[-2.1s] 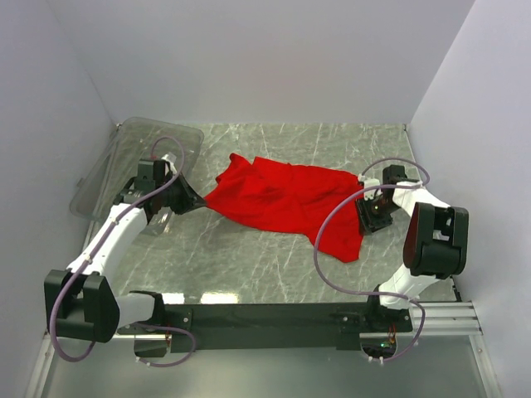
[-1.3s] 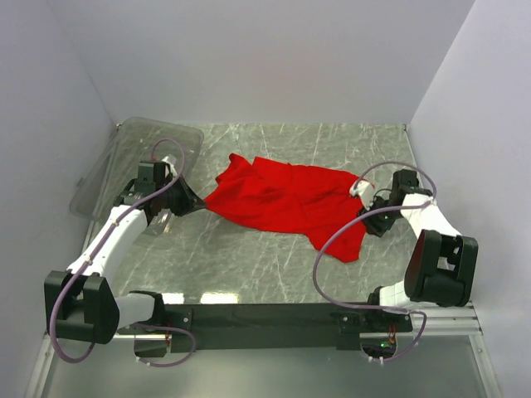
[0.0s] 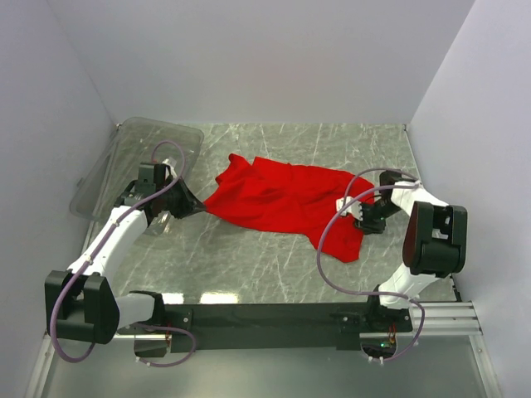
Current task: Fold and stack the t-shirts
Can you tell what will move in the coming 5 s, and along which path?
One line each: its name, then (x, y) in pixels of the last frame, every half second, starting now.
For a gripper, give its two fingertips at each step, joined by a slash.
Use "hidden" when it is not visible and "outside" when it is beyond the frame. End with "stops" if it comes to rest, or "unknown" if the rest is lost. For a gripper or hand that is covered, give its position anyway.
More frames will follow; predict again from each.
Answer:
red t-shirt: (294, 201) (293, 202) (290, 203) (288, 203) (286, 200) (284, 190) (284, 158) (284, 126) (269, 140) (254, 170) (287, 158)
robot's left gripper: (205, 208)/(205, 208) (203, 208)/(203, 208) (196, 193)/(196, 193) (195, 185)/(195, 185) (186, 178)/(186, 178) (179, 158)/(179, 158) (131, 45)/(131, 45) outside outside (93, 31)/(93, 31) (143, 41)/(143, 41)
robot's right gripper: (363, 234)/(363, 227) (360, 230)/(360, 230) (367, 202)/(367, 202) (353, 204)/(353, 204) (355, 188)/(355, 188) (358, 176)/(358, 176) (401, 84)/(401, 84) (474, 11)/(474, 11) (451, 53)/(451, 53) (394, 119)/(394, 119) (398, 82)/(398, 82)

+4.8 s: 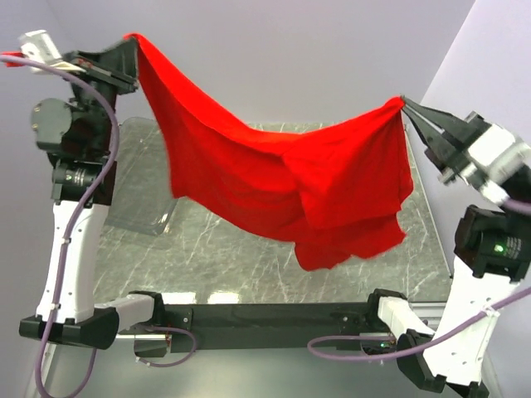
red t-shirt: (286, 175) (289, 125) (282, 116) (290, 172) (288, 191) (285, 198) stops
robot's left gripper: (132, 36)/(132, 36) (170, 13)/(170, 13) (168, 68)/(168, 68) (191, 154)/(191, 154) (202, 199)/(202, 199) (205, 207)/(205, 207) (205, 202)/(205, 202) stops
robot's right gripper: (398, 92)/(398, 92) (415, 30)/(415, 30) (392, 121)/(392, 121) (367, 187)/(367, 187) (358, 241)/(358, 241) (350, 213)/(350, 213) (359, 209)/(368, 200) (354, 250)/(361, 240) (354, 251)/(355, 250) (341, 230)/(341, 230) (321, 179)/(321, 179)

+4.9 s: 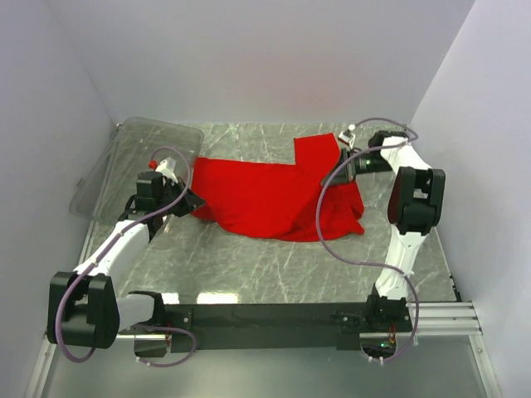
robot's right gripper: (320, 183)/(320, 183) (325, 157)/(334, 164) (321, 182)/(328, 178) (312, 203)/(319, 191) (310, 206)/(314, 199) (314, 194)/(314, 194) (308, 165)/(308, 165) (305, 198)/(305, 198) (303, 200)/(304, 197) (302, 196)/(302, 194) (301, 187)/(301, 187)

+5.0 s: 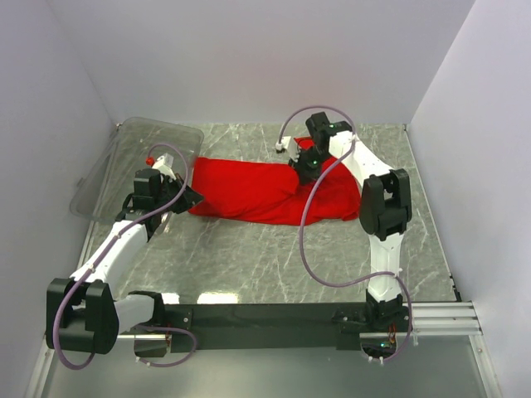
robot's left gripper: (203, 197)/(203, 197) (203, 198)/(203, 198) (203, 198)/(203, 198) (193, 201)/(193, 201) (177, 200)/(177, 200) (181, 200)/(181, 200) stops
robot's right gripper: (301, 185)/(301, 185) (301, 172)/(301, 172) (300, 136)/(312, 124) (327, 166)/(337, 159) (315, 174)/(325, 168) (318, 177)/(321, 175) (318, 153)/(318, 153) (305, 152)/(305, 152) (313, 160)/(320, 156) (324, 170)/(330, 166) (320, 176)/(326, 173)

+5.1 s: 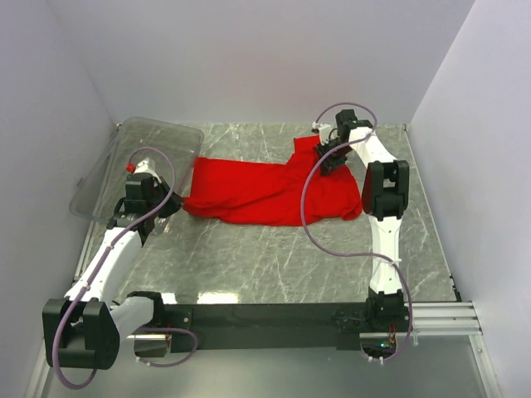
red t-shirt: (281, 187) (281, 187) (281, 187) (279, 168) (282, 114) (290, 83) (288, 104) (279, 130) (269, 161) (285, 184) (299, 202)
robot's left gripper: (183, 200)/(183, 200) (183, 200)/(183, 200) (183, 197)/(183, 197) (175, 163)/(175, 163) (140, 51)/(140, 51) (93, 7)/(93, 7) (91, 4)/(91, 4) (36, 9)/(36, 9) (62, 11)/(62, 11) (202, 106)/(202, 106) (226, 126)/(226, 126)
robot's right gripper: (321, 176)/(325, 174) (325, 167)/(325, 167) (327, 153)/(327, 153) (333, 143)/(333, 143) (397, 57)/(397, 57) (466, 10)/(466, 10) (462, 26)/(462, 26) (463, 44)/(463, 44) (460, 51)/(460, 51) (385, 134)/(385, 134) (377, 139)/(377, 139)

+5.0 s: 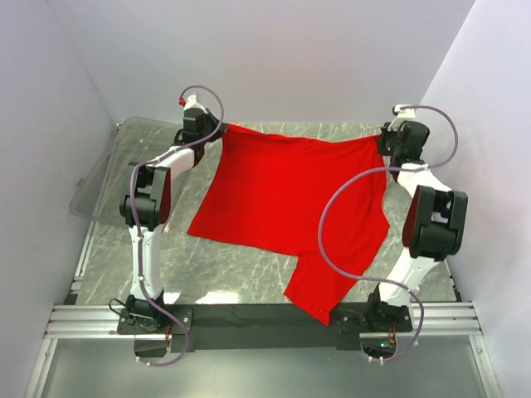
red t-shirt: (300, 203) (302, 192) stops
robot's left gripper: (226, 126)/(226, 126) (227, 114)/(227, 114) (223, 116)/(223, 116) (225, 114)/(225, 114) (223, 117)/(223, 117) (221, 121)/(221, 121) (224, 120)/(224, 120) (225, 121)/(225, 121) stops
robot's right gripper: (377, 139)/(377, 139) (376, 126)/(376, 126) (370, 124)/(370, 124) (366, 129)/(366, 129) (366, 126)/(366, 126) (368, 130)/(368, 130) (367, 125)/(367, 125) (367, 137)/(367, 137) (365, 138)/(365, 138) (369, 138)/(369, 138) (366, 133)/(366, 133)

